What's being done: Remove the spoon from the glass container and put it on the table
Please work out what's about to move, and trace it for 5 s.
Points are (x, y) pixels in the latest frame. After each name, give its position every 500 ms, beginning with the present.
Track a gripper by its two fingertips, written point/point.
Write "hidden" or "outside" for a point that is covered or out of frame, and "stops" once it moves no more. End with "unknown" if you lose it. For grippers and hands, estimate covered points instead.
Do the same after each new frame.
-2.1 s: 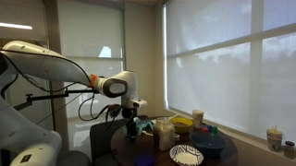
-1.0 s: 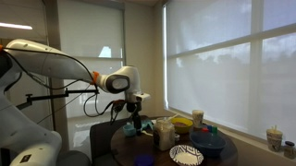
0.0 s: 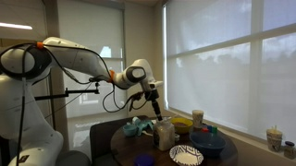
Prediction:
white plastic spoon: (168, 120) (168, 120) (168, 120) (168, 120) (168, 120) (168, 120) (170, 118) (173, 112) (174, 107) (172, 109) (172, 111)
gripper: (161, 120)/(160, 116) (161, 120)/(160, 117) (167, 119)/(165, 115) (170, 119)/(168, 114) (173, 120)/(171, 116) (174, 121)/(173, 119) (174, 119)/(174, 118) (179, 111)/(178, 110) (179, 105)/(178, 105) (177, 107)/(176, 106) (177, 109)/(176, 108)

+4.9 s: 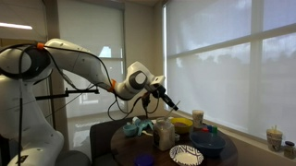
white plastic spoon: (172, 111) (171, 110) (171, 107) (171, 105) (172, 102) (172, 102) (169, 107) (161, 112) (152, 118) (145, 122) (137, 126)
gripper: (177, 109)/(176, 108) (175, 109)/(175, 108) (175, 104)/(174, 103) (175, 102)/(174, 101) (176, 97)/(174, 96) (178, 100)/(177, 99) (175, 105)/(175, 104) (166, 113)/(166, 112) (155, 120)/(155, 119) (153, 121)/(153, 120) (142, 128)/(143, 127)

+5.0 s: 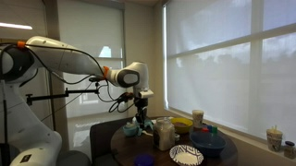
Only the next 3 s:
white plastic spoon: (137, 126) (132, 135) (132, 142) (132, 146) stops
gripper: (142, 128)/(143, 127) (134, 138)/(135, 137) (136, 146)/(137, 144) (136, 149)/(137, 148) (135, 152)/(138, 148) (136, 145)/(142, 137) (136, 122)/(140, 116)

